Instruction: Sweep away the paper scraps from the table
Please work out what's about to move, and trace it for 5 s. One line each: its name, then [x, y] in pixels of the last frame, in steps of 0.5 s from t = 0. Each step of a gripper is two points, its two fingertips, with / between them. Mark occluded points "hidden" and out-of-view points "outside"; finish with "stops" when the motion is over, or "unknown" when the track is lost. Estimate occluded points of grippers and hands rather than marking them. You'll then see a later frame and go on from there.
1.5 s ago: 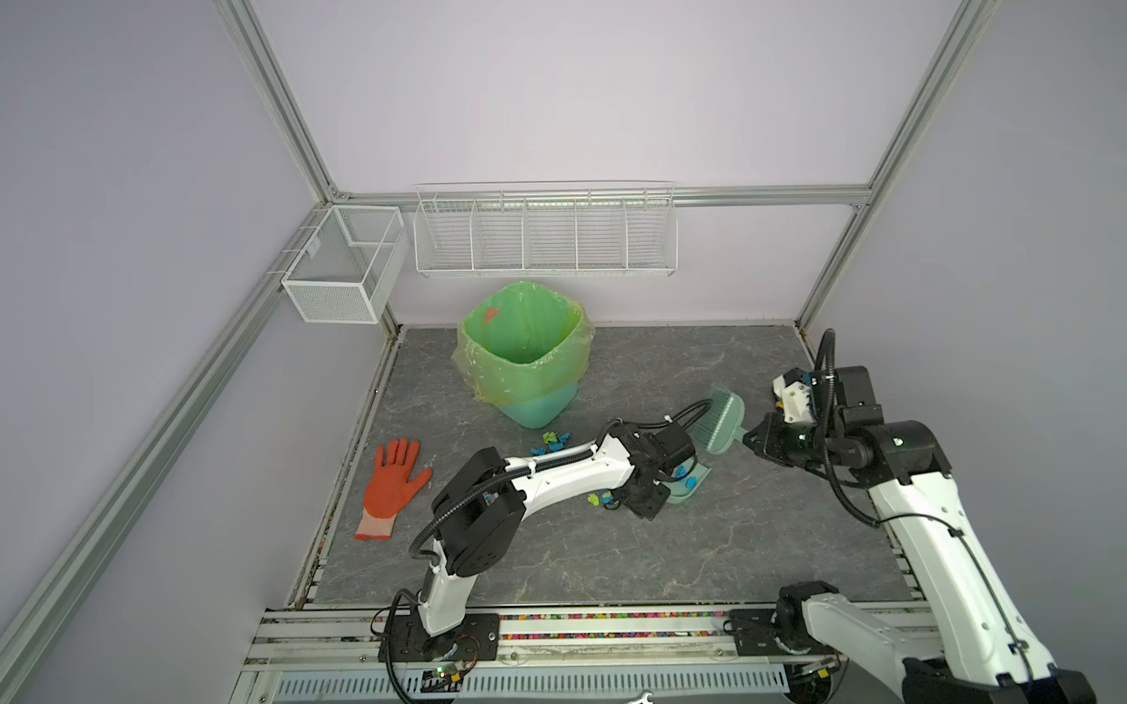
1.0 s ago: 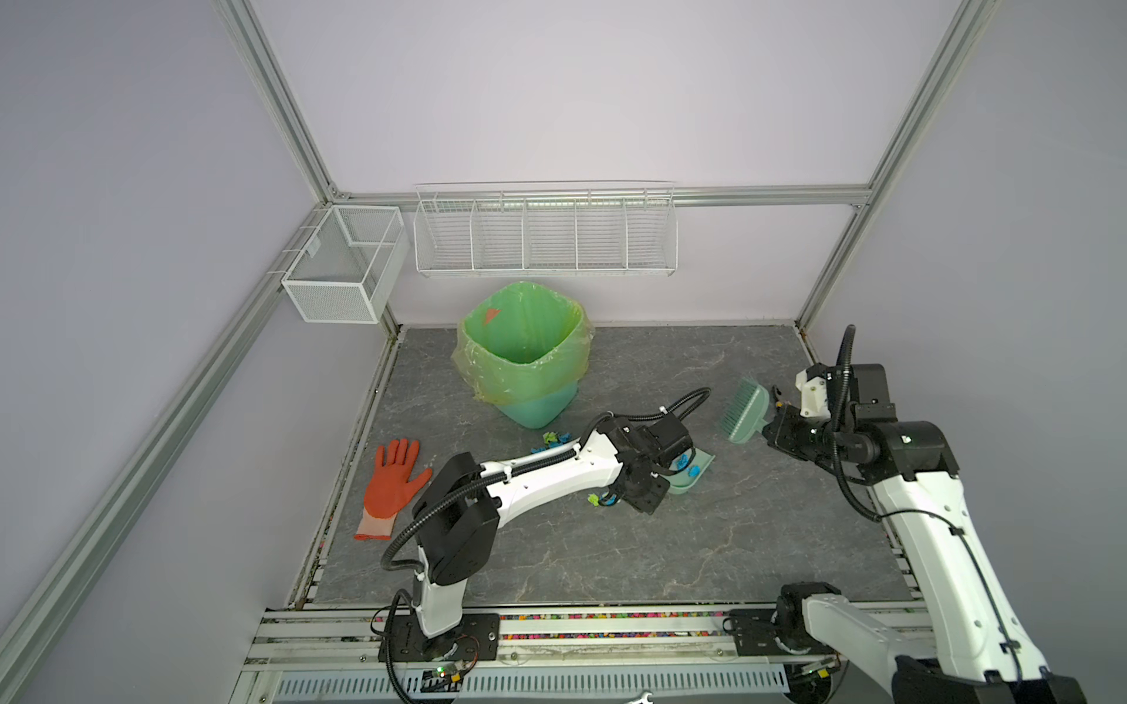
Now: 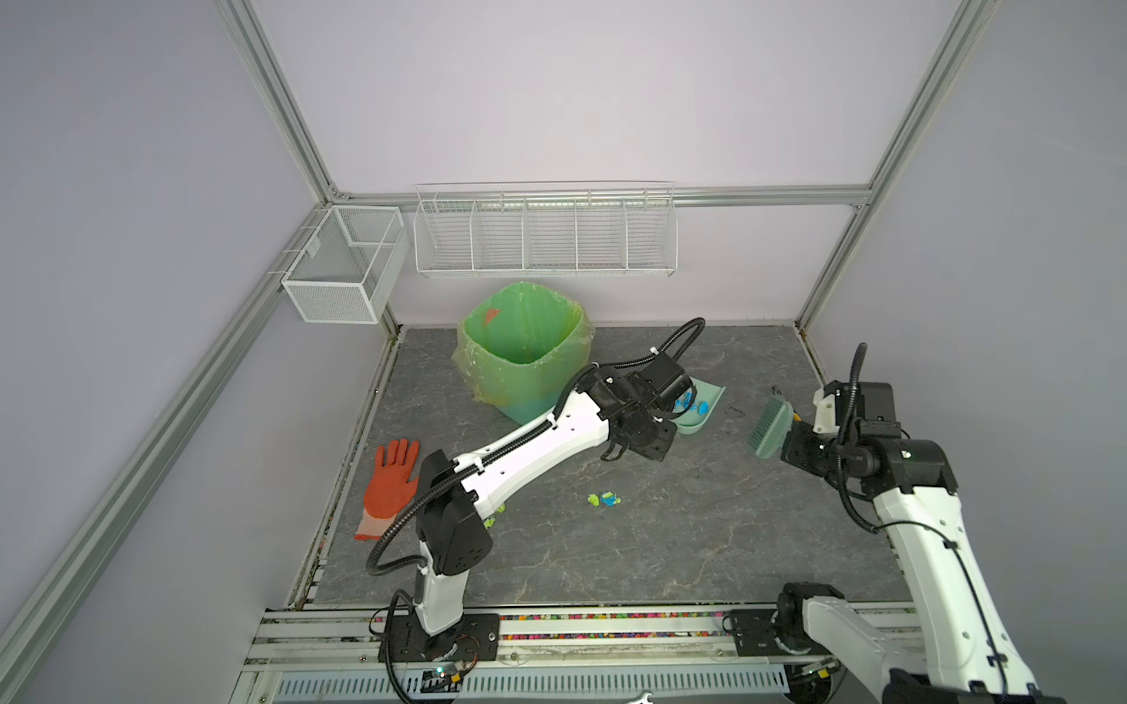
mint green dustpan: [694, 407] [673, 380] [653, 354] [632, 327] [585, 304] [557, 310] [544, 303] [531, 297] [522, 286] [521, 281] [526, 290]
mint green hand brush: [773, 428] [771, 433] [770, 438] [768, 444] [764, 444] [763, 444] [759, 442] [756, 440] [753, 436] [751, 435] [745, 432]
blue paper scraps: [694, 407] [669, 384] [644, 362] [620, 340] [574, 322] [542, 329] hidden hidden hidden hidden hidden
left gripper: [666, 424]/[673, 431] [647, 401]/[654, 408] [628, 378]/[635, 385] [609, 356]/[616, 363] [574, 345]/[581, 354] [555, 347]/[560, 354] [545, 337]/[546, 347] [535, 328]/[531, 341] [527, 321]/[522, 337] [524, 320]/[519, 337] [529, 330]/[525, 346]
right gripper: [787, 442]/[784, 451] [785, 446]/[782, 455] [784, 451]/[780, 460] [782, 456]/[778, 465] [780, 456]/[777, 465] [778, 456]/[775, 465] [775, 454]/[772, 463] [772, 453]/[768, 461] [770, 448]/[767, 456] stops

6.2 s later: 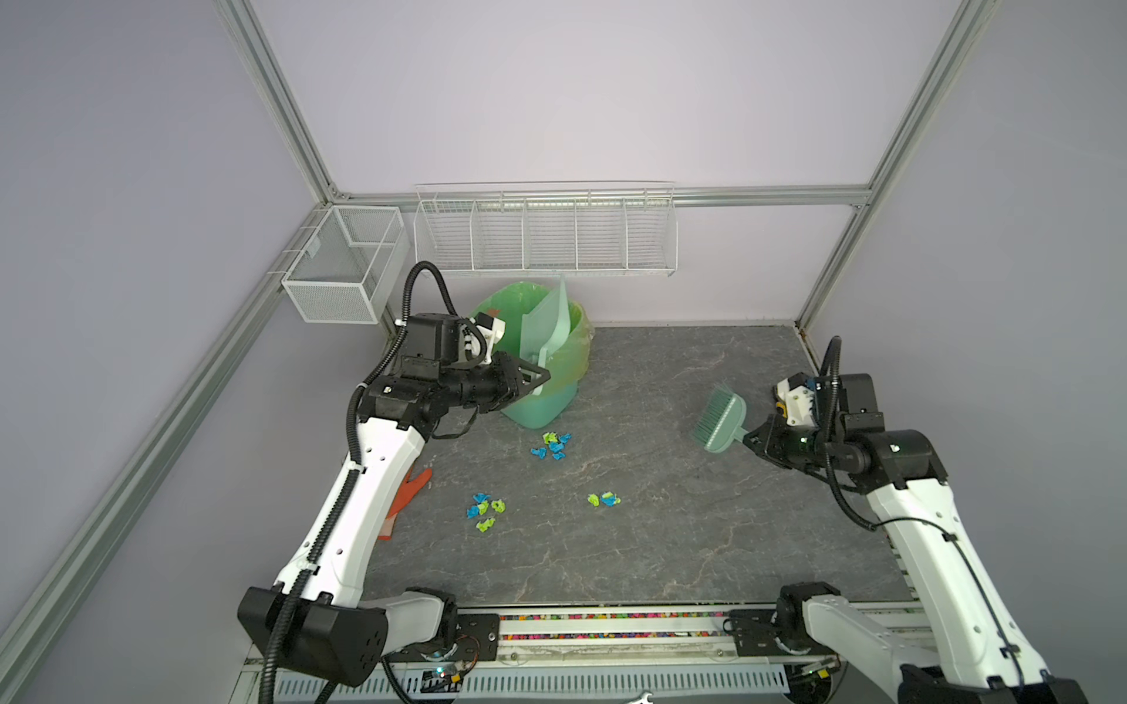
mint green dustpan: [546, 329] [558, 360] [570, 391] [574, 412] [564, 418] [566, 424] [574, 430] [592, 432] [609, 435] [632, 456] [643, 482]
mint green hand brush: [724, 421] [695, 435] [667, 449] [639, 462] [613, 475] [613, 485] [624, 489] [654, 472] [684, 455] [710, 445] [720, 447]
small green and blue scrap cluster: [604, 500] [604, 500] [604, 500] [604, 500] hidden hidden hidden hidden hidden [674, 477] [674, 477]
left gripper: [546, 370]/[548, 378] [551, 399]/[556, 405] [557, 428]/[565, 433] [556, 448]/[567, 451] [546, 455]/[557, 458] [546, 458]/[556, 462] [551, 459]/[562, 465] [569, 459]/[579, 465] [586, 459]/[596, 465] [606, 475]/[615, 482] [615, 500]/[623, 507]
right gripper: [745, 435]/[743, 444] [720, 446]/[718, 455] [695, 458]/[693, 467] [668, 467]/[667, 476] [638, 474]/[638, 483] [635, 478]/[636, 487] [643, 477]/[645, 486] [673, 462]/[674, 471] [703, 447]/[703, 456] [726, 438]/[726, 447] [729, 436]/[731, 445]

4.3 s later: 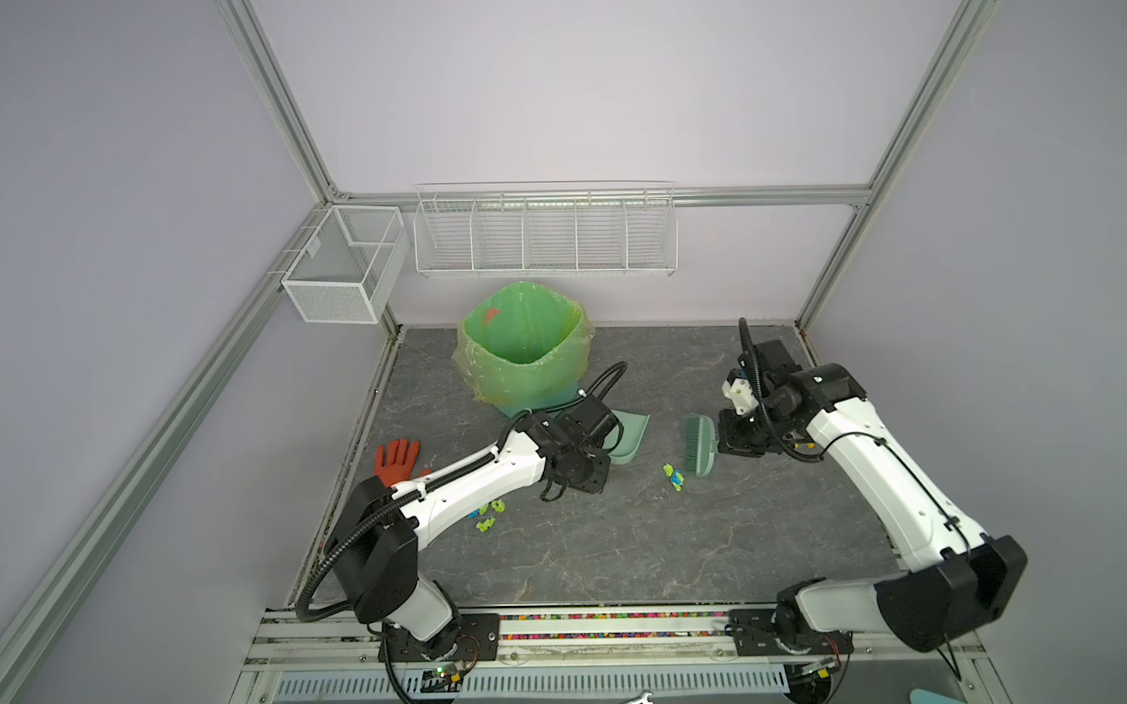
mint green dustpan: [620, 436] [638, 472] [649, 490] [654, 497] [656, 502] [657, 505] [658, 504] [659, 503] [673, 489] [681, 463] [688, 435]
mint green hand brush: [703, 445] [716, 446] [718, 448] [711, 450] [700, 452] [689, 455] [672, 457] [689, 452] [715, 441] [724, 440] [729, 443]
left gripper: [597, 459]/[606, 465] [611, 490]/[620, 497] [623, 504]/[631, 511] [630, 510]/[638, 517] [633, 514]/[642, 521] [636, 517]/[645, 524] [637, 517]/[646, 524] [637, 517]/[646, 524] [650, 503]/[659, 510] [657, 480]/[666, 487] [661, 456]/[670, 463]
right gripper: [720, 438]/[720, 447] [728, 437]/[729, 446] [725, 435]/[728, 444] [715, 435]/[719, 443] [704, 435]/[709, 442] [695, 436]/[700, 443] [689, 442]/[693, 451] [708, 442]/[710, 451] [733, 438]/[733, 446] [743, 442]/[742, 450] [749, 448]/[747, 457]

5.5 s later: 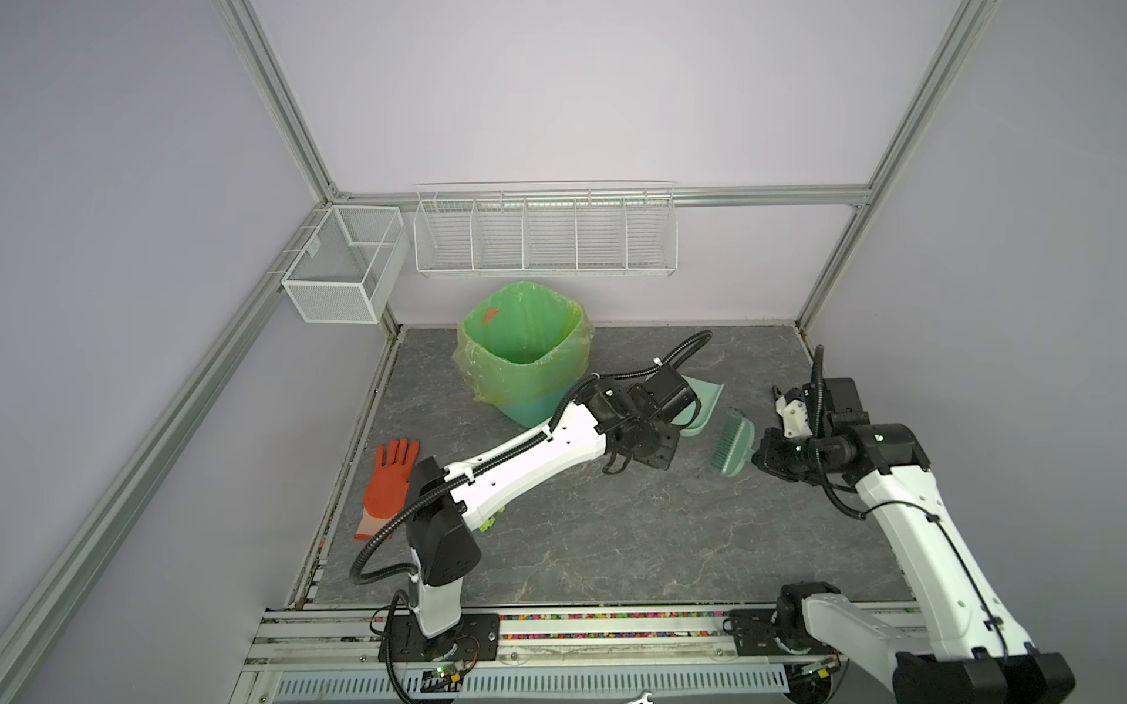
mint green dustpan: [694, 407] [686, 383] [669, 360] [635, 343] [593, 329] [558, 316] [550, 315] [540, 309] [527, 296] stops
mint green hand brush: [734, 445] [734, 446] [733, 445] [730, 444] [727, 443] [723, 442] [722, 442] [720, 442] [717, 442] stops
left gripper: [666, 431]/[674, 438] [658, 407]/[667, 414] [643, 384]/[652, 391] [617, 372]/[625, 379] [586, 364]/[592, 372] [561, 356]/[563, 365] [555, 349]/[553, 362] [546, 338]/[540, 354] [532, 324]/[527, 340] stops
right gripper: [755, 454]/[752, 463] [755, 455]/[752, 464] [754, 454]/[751, 463] [752, 453]/[748, 462] [749, 452]/[745, 461] [746, 451]/[743, 459] [743, 451]/[741, 459] [741, 451]/[740, 459] [738, 451]/[736, 459] stops

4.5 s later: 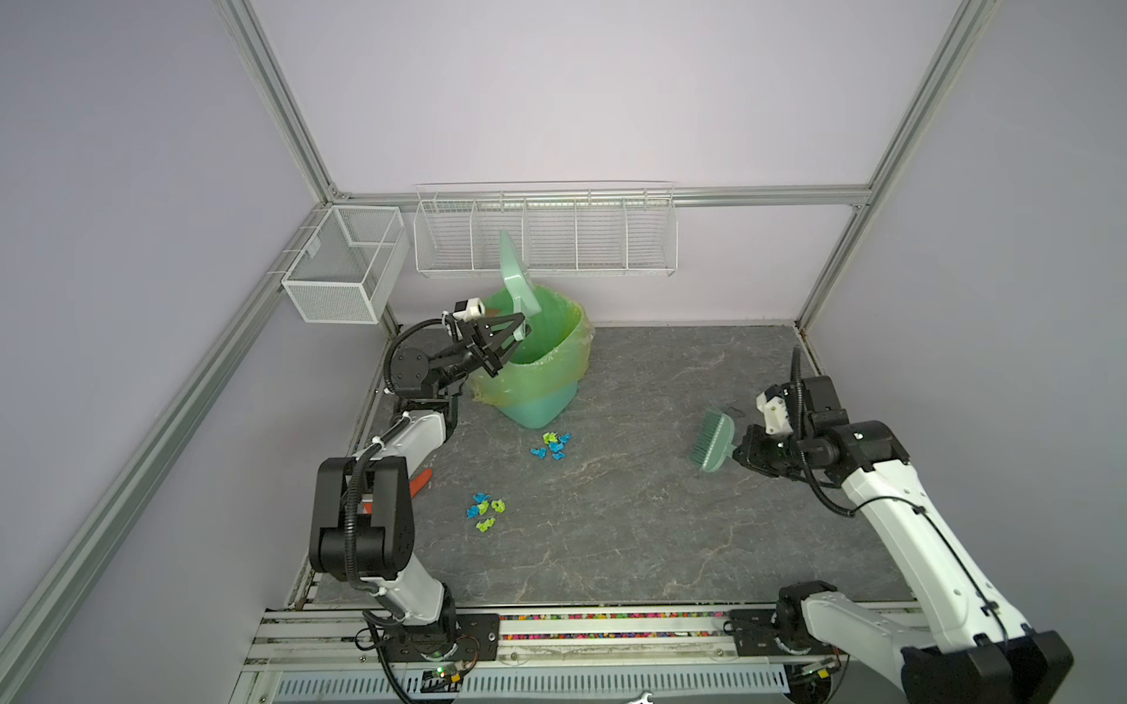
mint green dustpan: [518, 283] [521, 289] [527, 315] [529, 338] [525, 354] [510, 387] [503, 407] [500, 419] [497, 428] [504, 436] [530, 440]
mint green hand brush: [713, 442] [710, 442] [692, 436] [669, 435] [637, 440] [607, 443] [575, 451] [549, 455] [544, 454] [562, 450] [602, 446]
left gripper: [523, 315]/[519, 333] [527, 322]/[521, 340] [530, 357]/[525, 370] [531, 387]/[527, 397] [530, 407]/[525, 417] [514, 438]/[514, 449] [503, 456]/[506, 466] [495, 465]/[500, 475] [488, 471]/[496, 479] [489, 476]/[498, 483] [510, 476]/[519, 482]
right gripper: [734, 451]/[733, 459] [731, 449]/[729, 458] [714, 444]/[712, 452] [692, 441]/[690, 450] [660, 445]/[659, 454] [631, 447]/[630, 455] [599, 453]/[598, 462] [572, 456]/[571, 465] [564, 453]/[564, 462] [581, 448]/[581, 457] [622, 445]/[622, 454]

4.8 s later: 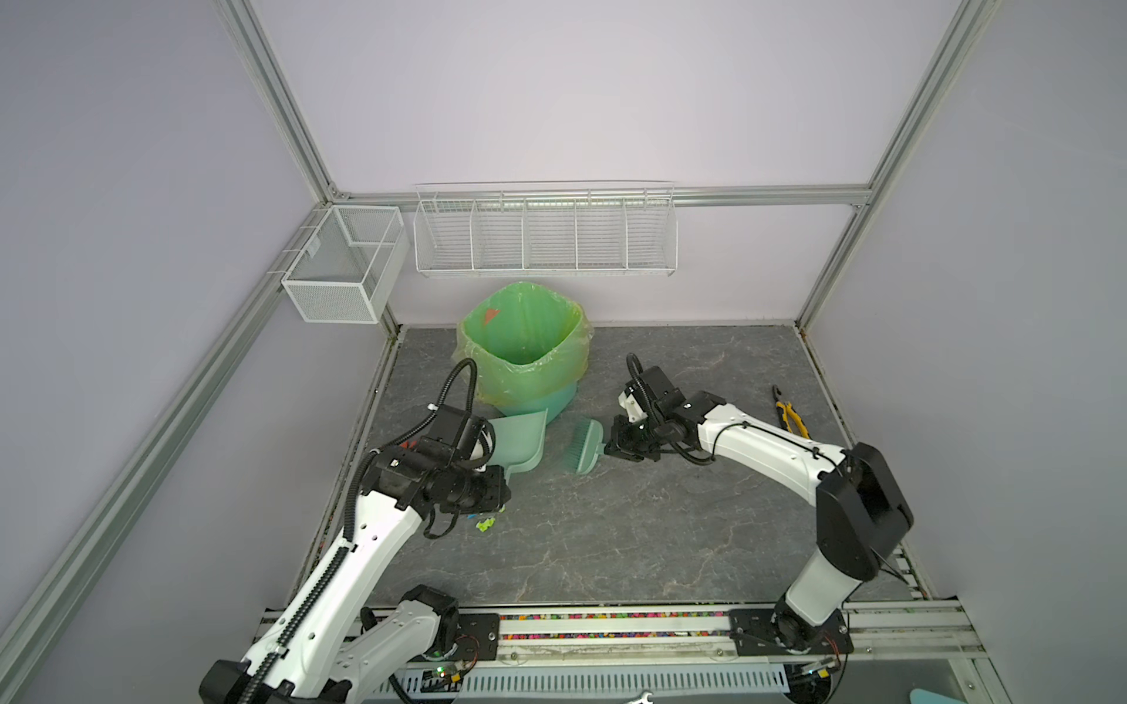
mint green dustpan: [516, 442] [551, 437] [585, 433] [597, 438] [614, 446] [635, 456] [649, 467] [654, 480] [655, 491] stops
mint green hand brush: [586, 445] [626, 446] [665, 446] [677, 430] [697, 419] [706, 416] [705, 406] [702, 397] [701, 391] [698, 386] [692, 384]
left gripper: [497, 480]/[505, 486] [530, 470]/[540, 476] [562, 461]/[573, 466] [574, 462]/[585, 467] [591, 467]/[600, 474] [611, 475]/[620, 482] [624, 484]/[633, 491] [631, 495]/[639, 502] [634, 505]/[642, 513] stops
right gripper: [606, 444]/[606, 452] [647, 447]/[646, 456] [686, 450]/[684, 458] [696, 435]/[695, 444] [716, 422]/[714, 431] [719, 413]/[720, 422] [715, 400]/[717, 409] [710, 389]/[712, 398] [708, 383]/[709, 391] [705, 377]/[707, 386] [699, 375]/[701, 383]

